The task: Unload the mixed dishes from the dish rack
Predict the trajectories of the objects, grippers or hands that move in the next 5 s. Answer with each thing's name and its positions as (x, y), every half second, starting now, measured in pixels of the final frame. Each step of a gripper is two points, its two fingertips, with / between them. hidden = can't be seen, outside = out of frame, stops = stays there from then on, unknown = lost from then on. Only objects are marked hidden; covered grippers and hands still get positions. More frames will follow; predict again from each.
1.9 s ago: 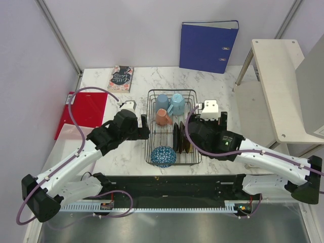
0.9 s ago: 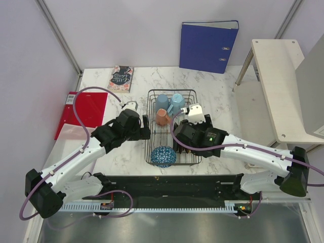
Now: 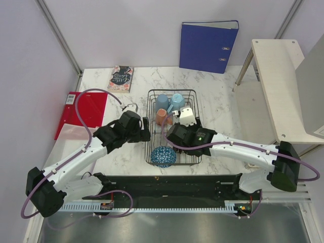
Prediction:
yellow patterned plate: hidden hidden hidden hidden hidden (187, 128) (177, 122) (162, 120) (159, 120) (154, 127) (155, 128)
robot's left gripper: (133, 136)/(149, 135) (133, 138)/(150, 137) (134, 139)/(150, 137) (134, 139)/(150, 138) (134, 139)/(150, 138) (133, 138)/(150, 136) (133, 124)/(149, 123) (139, 118)/(152, 120) (139, 120)/(151, 122) (139, 120)/(149, 122) (139, 123)/(145, 123)
robot's right gripper: (188, 133)/(199, 130) (189, 135)/(196, 133) (190, 134)/(193, 134) (191, 130)/(193, 129) (195, 127)/(197, 126) (197, 124)/(198, 124) (189, 117)/(190, 116) (173, 113)/(174, 113) (174, 113)/(175, 113) (165, 122)/(165, 122) (166, 123)/(167, 123)

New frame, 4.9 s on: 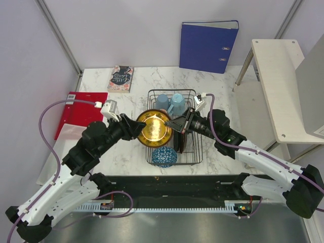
yellow patterned plate: (154, 128) (155, 129) (154, 128) (140, 120) (117, 102) (118, 103) (116, 106) stops
robot's left gripper: (139, 122)/(146, 123) (142, 124)/(144, 124) (145, 124)/(145, 124) (125, 111)/(125, 111) (103, 110)/(103, 110) (108, 107)/(108, 107) (108, 110)/(108, 110) (107, 115)/(109, 111) (103, 118)/(108, 104) (115, 118)/(125, 106) (114, 127)/(125, 116)
robot's right gripper: (166, 123)/(166, 123) (167, 123)/(167, 124) (165, 123)/(171, 123) (184, 112)/(200, 113) (190, 118)/(207, 119) (191, 122)/(208, 122) (191, 124)/(207, 124) (189, 125)/(205, 124) (189, 126)/(205, 126) (190, 125)/(201, 124) (181, 128)/(193, 124)

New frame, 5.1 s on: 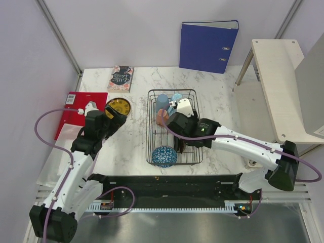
red floral plate: (182, 137) (182, 137) (182, 137) (182, 137) hidden hidden hidden (183, 124) (168, 131) (158, 131) (155, 130)
robot's left gripper: (114, 127)/(125, 116) (114, 128)/(125, 117) (114, 128)/(125, 117) (114, 128)/(125, 117) (114, 129)/(125, 118) (115, 129)/(126, 119) (116, 130)/(127, 120) (120, 125)/(131, 115) (139, 119)/(146, 116) (145, 125)/(149, 124) (147, 126)/(147, 126)
robot's right gripper: (183, 128)/(194, 125) (184, 129)/(194, 125) (182, 130)/(193, 126) (182, 132)/(192, 129) (191, 132)/(191, 132) (191, 132)/(191, 132) (190, 121)/(190, 121) (197, 119)/(197, 119) (178, 131)/(178, 131) (169, 124)/(169, 124) (165, 126)/(170, 126)

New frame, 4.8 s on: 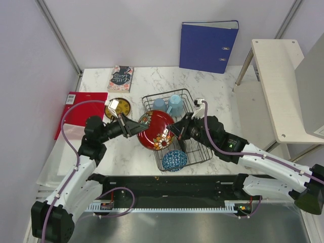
red floral plate: (156, 130) (154, 130) (131, 122) (119, 117) (119, 108) (119, 108) (118, 108) (118, 108) hidden (118, 108) (118, 108)
robot's left gripper: (148, 126)/(148, 126) (145, 127)/(145, 127) (121, 114)/(121, 114) (109, 120)/(109, 120) (111, 110)/(111, 110) (108, 113)/(111, 105) (103, 111)/(108, 99) (117, 111)/(124, 101) (138, 123)/(147, 118) (143, 130)/(151, 127) (151, 130)/(151, 130)
robot's right gripper: (168, 126)/(168, 126) (163, 126)/(178, 124) (184, 122)/(201, 121) (188, 128)/(205, 126) (189, 131)/(207, 129) (189, 131)/(206, 129) (190, 131)/(208, 129) (196, 123)/(215, 123) (200, 120)/(216, 119) (198, 123)/(204, 122) (201, 124)/(201, 124)

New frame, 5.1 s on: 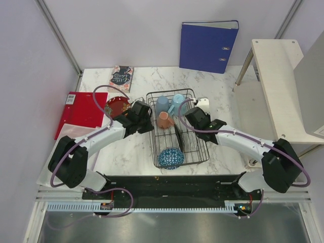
black plate: (179, 138) (186, 136) (198, 137) (204, 137) (205, 137) (206, 137) (206, 137) (206, 137) (206, 137) (208, 133) (204, 127)
black wire dish rack: (177, 129) (185, 127) (196, 127) (203, 127) (204, 127) stops
robot's left gripper: (153, 128)/(153, 128) (162, 124)/(162, 124) (176, 123)/(176, 123) (182, 123)/(182, 123) (176, 131)/(185, 132) (171, 125)/(184, 125) (153, 130)/(166, 129) (149, 136)/(162, 135) (148, 138)/(161, 137) stops
robot's right gripper: (202, 125)/(202, 125) (211, 127)/(211, 127) (225, 130)/(225, 130) (231, 130)/(231, 130) (225, 126)/(234, 127) (222, 116)/(232, 118) (205, 125)/(215, 124) (206, 132)/(215, 131) (209, 133)/(212, 132) (211, 129)/(213, 129) (214, 115)/(215, 115)

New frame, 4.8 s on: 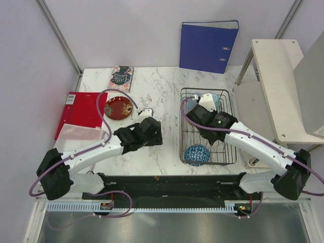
black plate: (209, 129) (199, 124) (177, 125) (164, 127) (156, 128) (129, 115) (120, 108) stops
robot's left gripper: (149, 139)/(161, 138) (148, 136)/(160, 134) (147, 128)/(157, 126) (155, 129)/(158, 130) (151, 128)/(152, 128) (121, 116)/(122, 116) (111, 112)/(111, 112) (117, 110)/(117, 110) (112, 112)/(116, 106) (106, 120)/(112, 112) (94, 115)/(101, 106)
robot's right gripper: (213, 123)/(215, 123) (213, 113)/(215, 112) (188, 120)/(189, 120) (171, 123)/(172, 123) (169, 123)/(181, 122) (180, 121)/(197, 120) (183, 126)/(200, 124) (184, 128)/(200, 125) (184, 128)/(200, 126) (184, 129)/(200, 127) (187, 129)/(203, 127)

